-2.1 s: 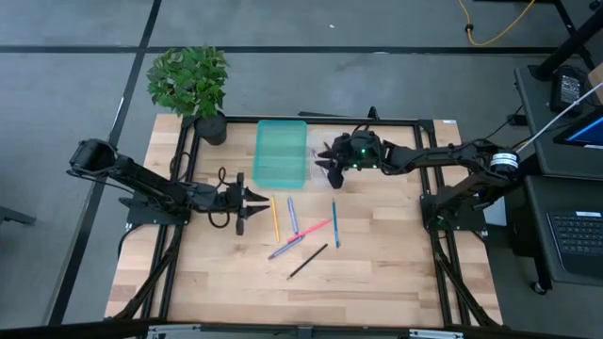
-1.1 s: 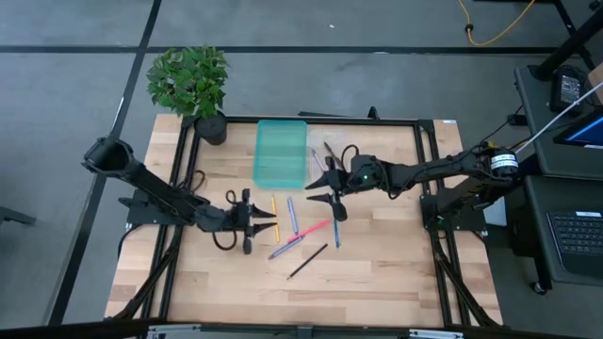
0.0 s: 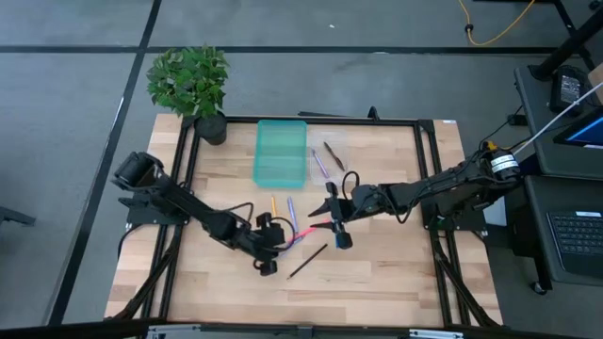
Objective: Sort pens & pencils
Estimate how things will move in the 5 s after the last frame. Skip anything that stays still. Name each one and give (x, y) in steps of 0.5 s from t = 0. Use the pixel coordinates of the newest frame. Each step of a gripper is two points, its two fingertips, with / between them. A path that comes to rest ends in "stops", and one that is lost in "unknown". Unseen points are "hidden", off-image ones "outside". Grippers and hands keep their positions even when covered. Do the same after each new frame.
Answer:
blue ballpoint pen: (285, 248) (285, 248) (285, 250) (285, 252) (288, 247) (279, 229) (274, 212) (277, 204) (297, 206) (300, 203) (301, 203)
robot's left gripper: (286, 244)/(287, 249) (288, 248)/(289, 253) (285, 248)/(286, 250) (287, 251)/(287, 252) (289, 248)/(289, 249) (276, 227)/(276, 229) (275, 209)/(275, 211) (280, 203)/(280, 204) (301, 206)/(301, 207) stops
robot's right gripper: (311, 226)/(309, 217) (311, 226)/(309, 217) (311, 226)/(309, 217) (311, 226)/(309, 217) (311, 227)/(310, 218) (311, 227)/(309, 218) (307, 215)/(306, 207) (307, 205)/(307, 197) (308, 208)/(307, 201) stops

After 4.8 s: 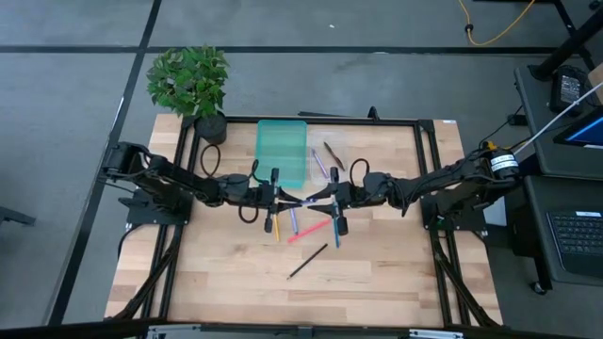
blue ballpoint pen: (301, 202) (301, 203) (302, 204) (309, 203) (328, 189) (342, 176) (344, 167) (343, 159) (340, 157) (334, 156) (333, 159)
robot's left gripper: (302, 202)/(302, 203) (302, 203)/(302, 205) (302, 205)/(301, 211) (296, 206)/(294, 216) (286, 205)/(284, 214) (286, 199)/(286, 208) stops
robot's right gripper: (307, 208)/(307, 201) (302, 207)/(301, 204) (302, 207)/(301, 204) (306, 204)/(306, 202) (326, 191)/(326, 188) (340, 172)/(342, 170) (341, 165)/(342, 163) (337, 155)/(338, 154) (334, 156)/(335, 155) (331, 159)/(332, 157) (331, 162)/(332, 160)

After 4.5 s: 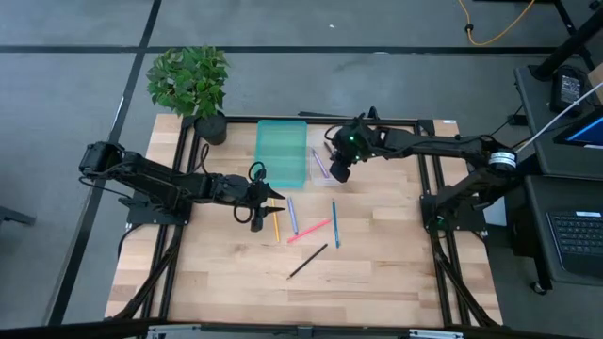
robot's left gripper: (286, 199)/(285, 208) (286, 199)/(285, 208) (286, 199)/(285, 208) (285, 199)/(285, 209) (286, 195)/(285, 205) (286, 193)/(286, 202) (291, 199)/(288, 207) (292, 207)/(286, 214) (295, 206)/(289, 213) (297, 209)/(291, 215) (297, 211)/(291, 217)
robot's right gripper: (331, 159)/(332, 157) (331, 162)/(332, 160) (330, 161)/(332, 157) (324, 163)/(326, 160) (314, 167)/(314, 162) (324, 190)/(323, 184) (331, 199)/(330, 193) stops

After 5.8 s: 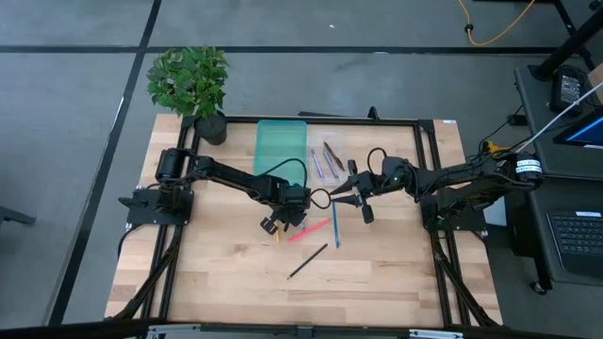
light blue pen: (295, 217) (300, 212) (296, 202) (290, 196) (292, 195) (297, 196) (301, 196) (301, 196) (301, 196) (309, 194) (320, 189)
robot's left gripper: (289, 219)/(288, 220) (299, 212)/(298, 213) (296, 200)/(296, 201) (297, 195)/(297, 197) (304, 197)/(303, 198) (309, 196)/(309, 197) (309, 196)/(309, 197) (309, 196)/(309, 197) (309, 196)/(309, 199) (308, 192)/(308, 201) (302, 191)/(301, 200)
robot's right gripper: (331, 201)/(330, 196) (331, 202)/(330, 196) (334, 209)/(332, 204) (332, 206)/(331, 200) (325, 202)/(324, 196) (318, 200)/(316, 190) (311, 202)/(309, 191) (306, 199)/(305, 193) (306, 196)/(305, 194) (306, 195)/(306, 193) (316, 192)/(316, 190)

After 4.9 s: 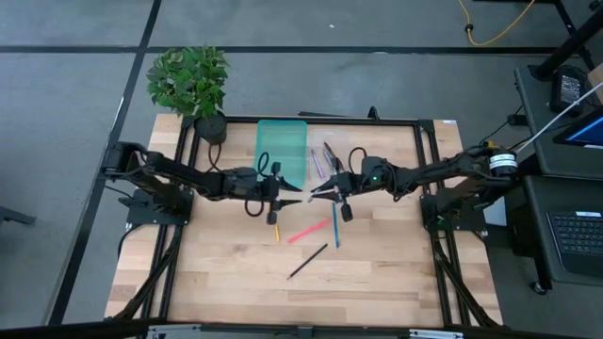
light blue pen: (316, 192) (335, 177) (344, 168) (343, 163) (341, 159) (338, 157) (333, 160) stops
robot's left gripper: (303, 192)/(302, 200) (299, 186)/(299, 194) (300, 186)/(300, 194) (300, 186)/(300, 194) (300, 187)/(300, 196) (301, 189)/(301, 198) (301, 189)/(301, 198) (301, 192)/(301, 201) (301, 193)/(300, 202) (301, 190)/(300, 199) (273, 198)/(273, 207)
robot's right gripper: (313, 195)/(312, 193) (331, 180)/(332, 177) (340, 168)/(341, 166) (339, 162)/(341, 160) (335, 154)/(335, 153) (331, 157)/(331, 156) (325, 164)/(326, 163) (325, 164)/(328, 157) (320, 169)/(322, 163) (326, 168)/(328, 159) (333, 191)/(334, 181)

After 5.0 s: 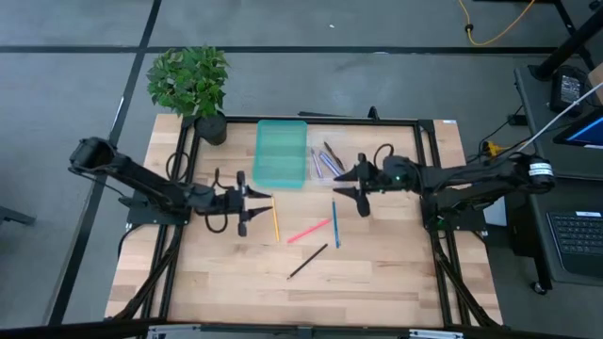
robot's left gripper: (273, 198)/(273, 207) (271, 207)/(271, 216) (274, 212)/(271, 220) (276, 216)/(271, 221) (279, 214)/(272, 218) (275, 219)/(269, 222) (272, 221)/(270, 222) (273, 224)/(273, 224) (276, 225)/(276, 226) (278, 218)/(278, 219) (278, 210)/(278, 211)
robot's right gripper: (333, 191)/(334, 181) (336, 201)/(337, 191) (336, 202)/(337, 192) (336, 202)/(337, 192) (337, 204)/(338, 194) (337, 206)/(337, 196) stops

